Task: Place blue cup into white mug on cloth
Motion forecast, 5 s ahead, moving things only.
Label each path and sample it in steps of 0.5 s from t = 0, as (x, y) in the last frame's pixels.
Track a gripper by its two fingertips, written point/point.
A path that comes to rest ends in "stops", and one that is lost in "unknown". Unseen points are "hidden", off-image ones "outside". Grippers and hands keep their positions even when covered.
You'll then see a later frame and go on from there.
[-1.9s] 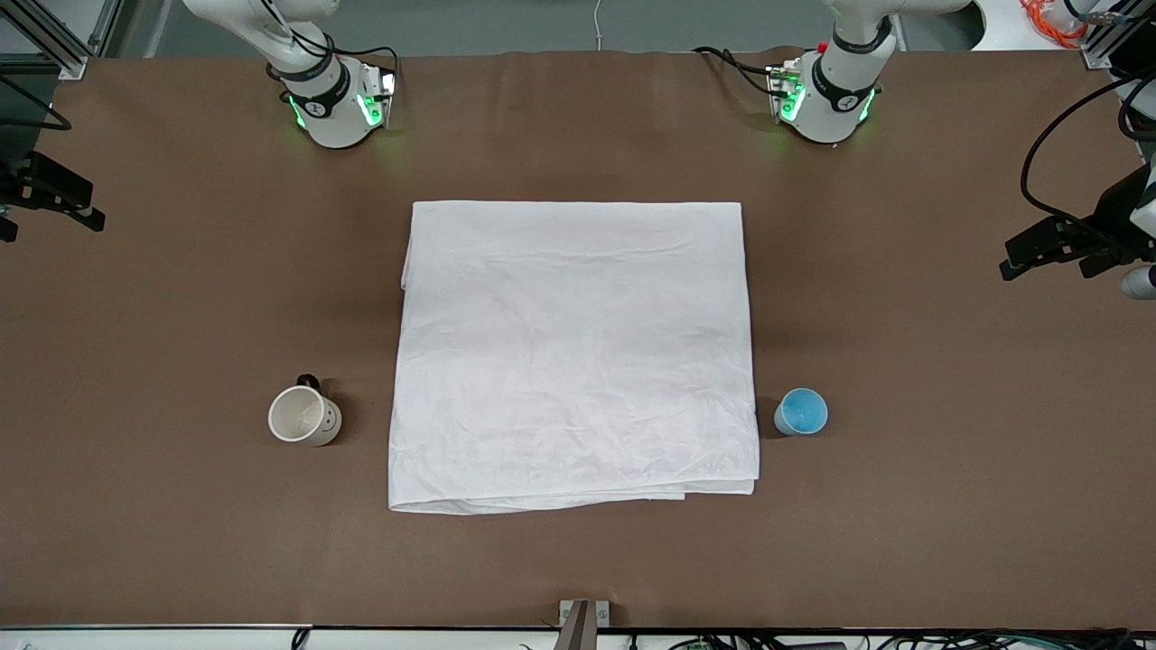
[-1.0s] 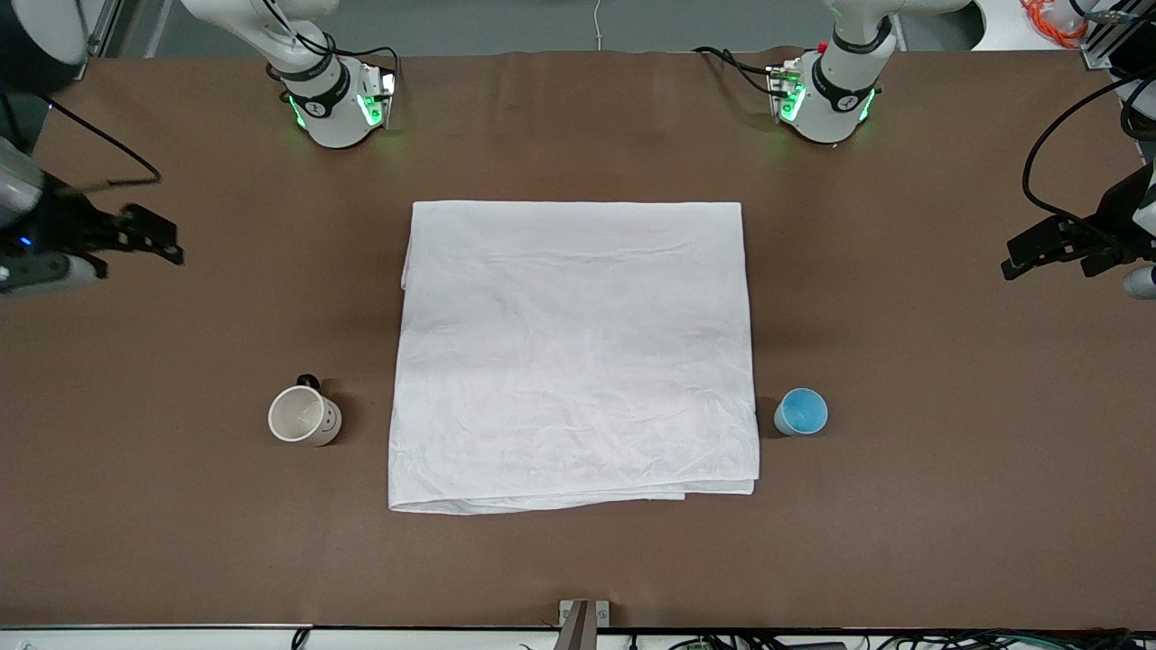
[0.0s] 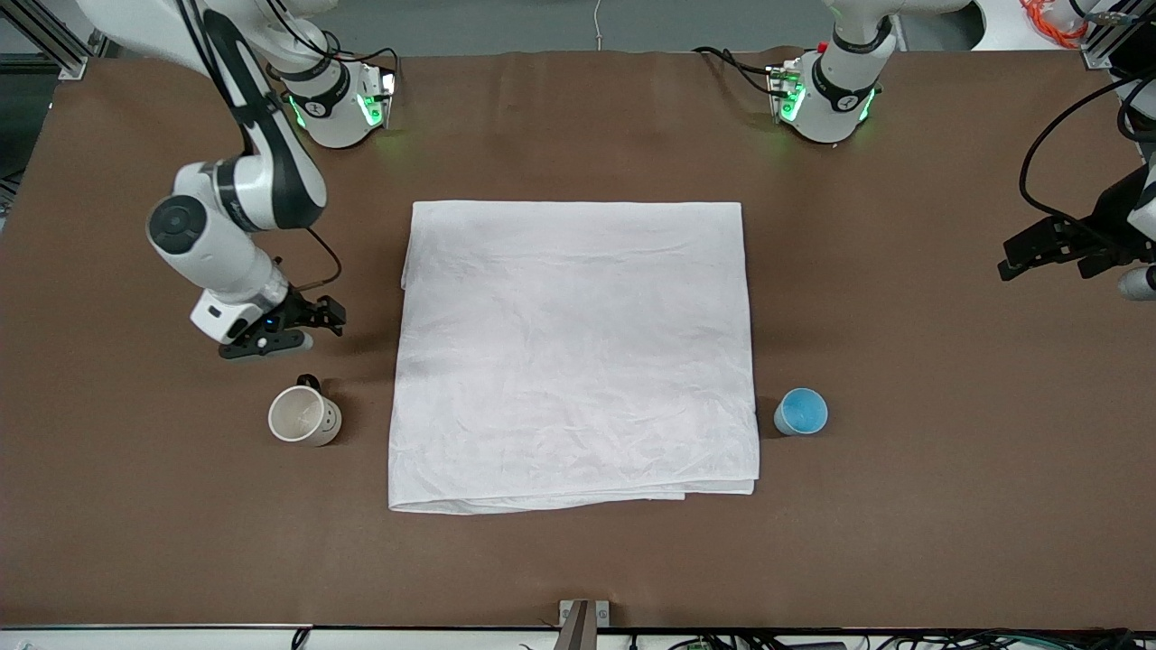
white mug: (305, 413) (305, 413) (305, 413) (305, 413) (307, 416) (307, 420) (336, 414) (393, 402) (485, 372) (543, 354) (559, 352)
robot's left gripper: (1003, 275)/(1076, 273) (907, 329)/(971, 333) (810, 388)/(863, 397) (761, 413)/(804, 419) (760, 412)/(795, 416) (765, 412)/(787, 415) (773, 413)/(781, 413) (780, 413)/(782, 413) (790, 416)/(792, 416) (792, 406)/(794, 406) (775, 401)/(777, 402)
robot's right gripper: (288, 341)/(337, 332) (306, 363)/(353, 357) (285, 383)/(333, 379) (283, 393)/(331, 389) (289, 395)/(329, 392) (312, 395)/(318, 394) (314, 395)/(318, 395) (352, 389)/(357, 388) (501, 335)/(506, 335) (557, 322)/(562, 322) (550, 326)/(577, 321)

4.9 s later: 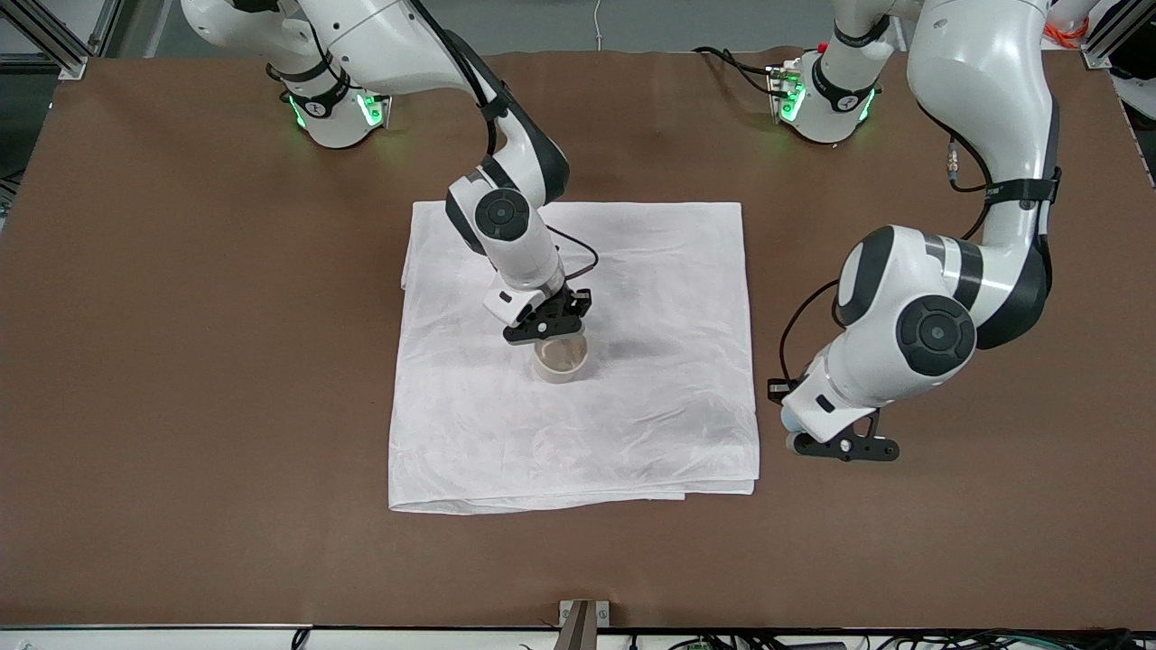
blue cup: hidden (775, 408) (735, 401) (653, 385) (584, 361) (568, 349) stops
robot's left gripper: (790, 404)/(792, 404) (738, 399)/(741, 400) (711, 407)/(714, 407) (624, 374)/(626, 375) (559, 332)/(561, 333) (549, 330)/(551, 331) (549, 327)/(550, 329) (548, 318)/(549, 319) (553, 321)/(554, 322) stops
robot's right gripper: (555, 326)/(571, 323) (537, 319)/(583, 312) (492, 295)/(546, 289) (268, 288)/(333, 290) (97, 271)/(167, 268) (50, 254)/(125, 251) (44, 251)/(121, 248) (34, 232)/(112, 230) stops

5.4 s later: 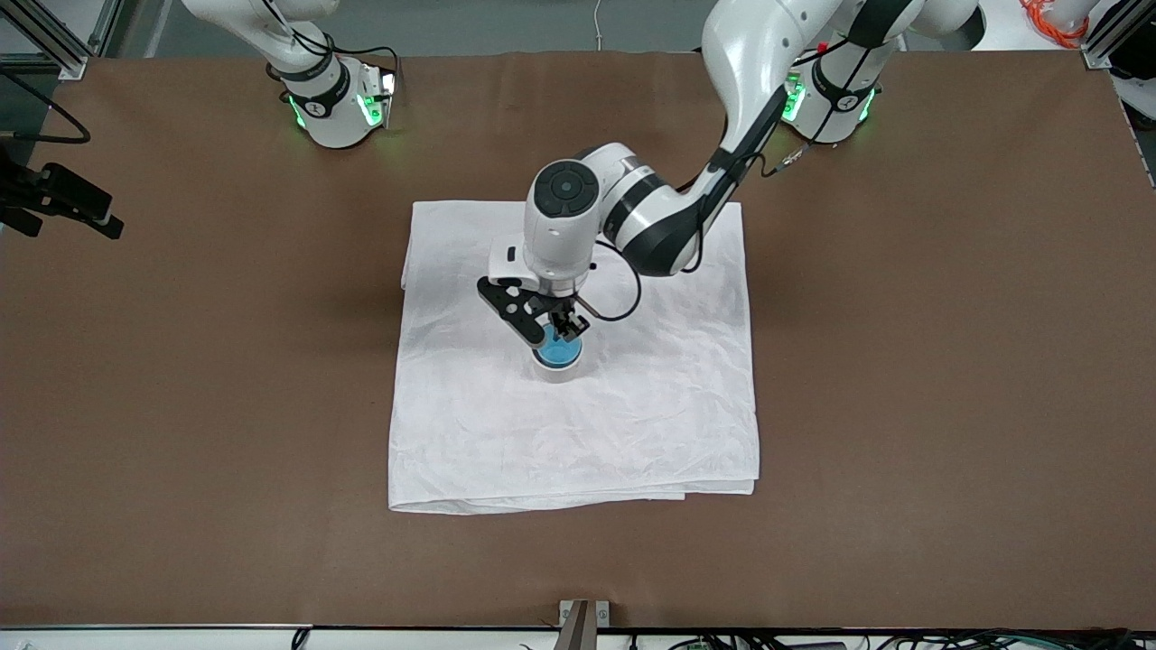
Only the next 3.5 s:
robot's left gripper: (537, 316)/(558, 336) (642, 330)/(679, 352) (789, 368)/(858, 386) (935, 353)/(1009, 354) (992, 324)/(1067, 319) (993, 311)/(1067, 305) (976, 316)/(1047, 309) (978, 307)/(1049, 300)

